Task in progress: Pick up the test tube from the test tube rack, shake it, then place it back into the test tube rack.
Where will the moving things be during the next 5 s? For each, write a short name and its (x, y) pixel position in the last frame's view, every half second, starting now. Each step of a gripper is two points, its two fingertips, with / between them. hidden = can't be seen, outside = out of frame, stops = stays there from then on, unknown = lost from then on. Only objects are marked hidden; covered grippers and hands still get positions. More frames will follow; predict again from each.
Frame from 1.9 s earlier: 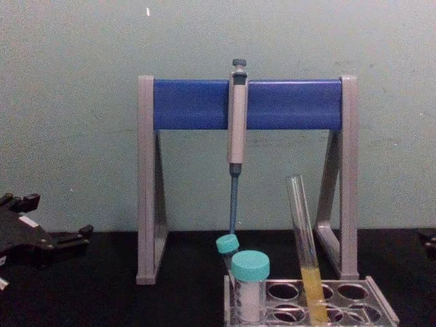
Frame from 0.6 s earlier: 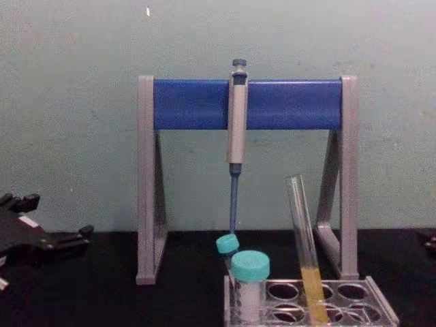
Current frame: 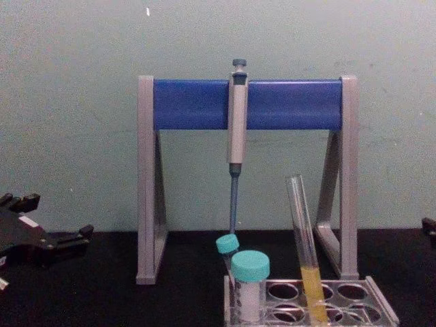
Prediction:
robot's right gripper: (428, 224)/outside (401, 197)/outside (340, 194)/(384, 165) (300, 210)/(340, 182) (286, 227)/(326, 203) (282, 233)/(323, 214) (280, 240)/(320, 218) (280, 242)/(320, 219) (281, 240)/(318, 219) (291, 234)/(309, 224) (297, 232)/(306, 227)

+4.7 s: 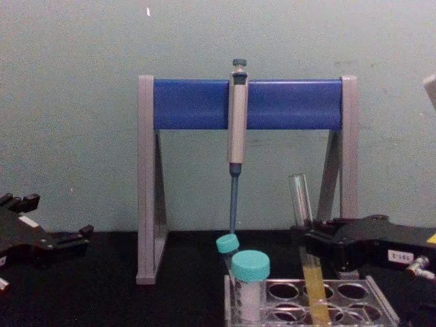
glass test tube with yellow liquid: (310, 254) (312, 247) (314, 241) (326, 192) (339, 161) (332, 169) (333, 188) (387, 188) (354, 180) (326, 175) (371, 193)
robot's right gripper: (296, 232)/(306, 226) (297, 232)/(306, 227) (298, 226)/(308, 220) (317, 163)/(327, 159) (332, 136)/(343, 132) (322, 142)/(333, 137) (324, 161)/(332, 156) (380, 159)/(389, 154) (351, 142)/(362, 137) (314, 144)/(323, 140) (364, 162)/(371, 157)

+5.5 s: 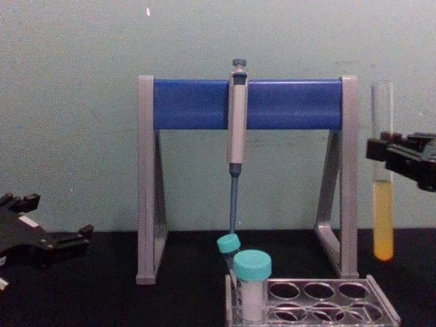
glass test tube with yellow liquid: (383, 171) (328, 167) (348, 178) (376, 175) (349, 169) (339, 165) (358, 170) (339, 172) (328, 187) (320, 202) (319, 217)
robot's right gripper: (371, 145)/(381, 139) (319, 140)/(328, 135) (329, 145)/(336, 140) (374, 149)/(382, 143) (338, 142)/(347, 137) (331, 135)/(339, 131) (346, 141)/(355, 136) (329, 147)/(338, 142) (318, 161)/(326, 156) (311, 177)/(319, 172) (311, 194)/(319, 188)

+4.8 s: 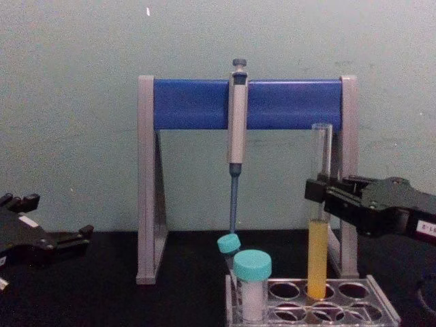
glass test tube with yellow liquid: (319, 211) (318, 227) (317, 240) (314, 249) (313, 252) (313, 254) stops
robot's right gripper: (310, 186)/(319, 181) (310, 202)/(318, 196) (307, 217)/(315, 211) (304, 225)/(312, 219) (302, 230)/(310, 224) (301, 234)/(309, 227) (301, 233)/(309, 227) (293, 237)/(313, 222) (288, 243)/(320, 217) (288, 242)/(321, 216) (333, 166)/(377, 151)

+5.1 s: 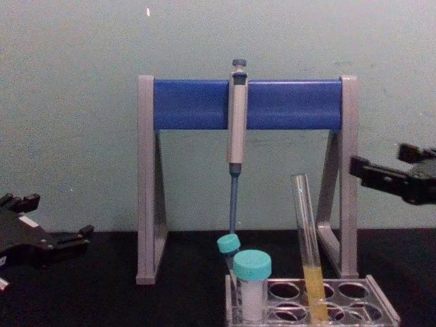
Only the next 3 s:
robot's right gripper: (357, 165)/(405, 150) (379, 228)/(430, 210) (379, 232)/(430, 214) stops

